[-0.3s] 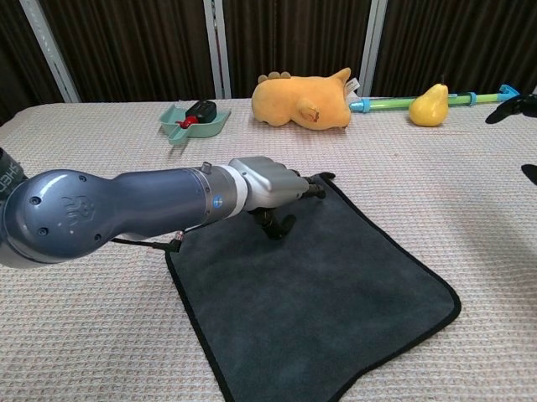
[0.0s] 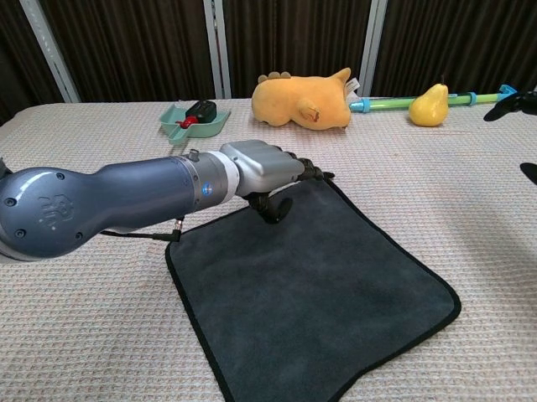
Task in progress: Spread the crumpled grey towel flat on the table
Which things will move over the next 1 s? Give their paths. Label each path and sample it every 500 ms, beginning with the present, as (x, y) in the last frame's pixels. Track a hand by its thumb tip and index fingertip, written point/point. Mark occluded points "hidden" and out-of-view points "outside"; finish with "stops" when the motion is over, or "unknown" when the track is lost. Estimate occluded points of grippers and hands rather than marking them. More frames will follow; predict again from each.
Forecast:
left robot hand: (289, 201)/(321, 178) (274, 194)/(305, 165) (195, 220)/(222, 131)

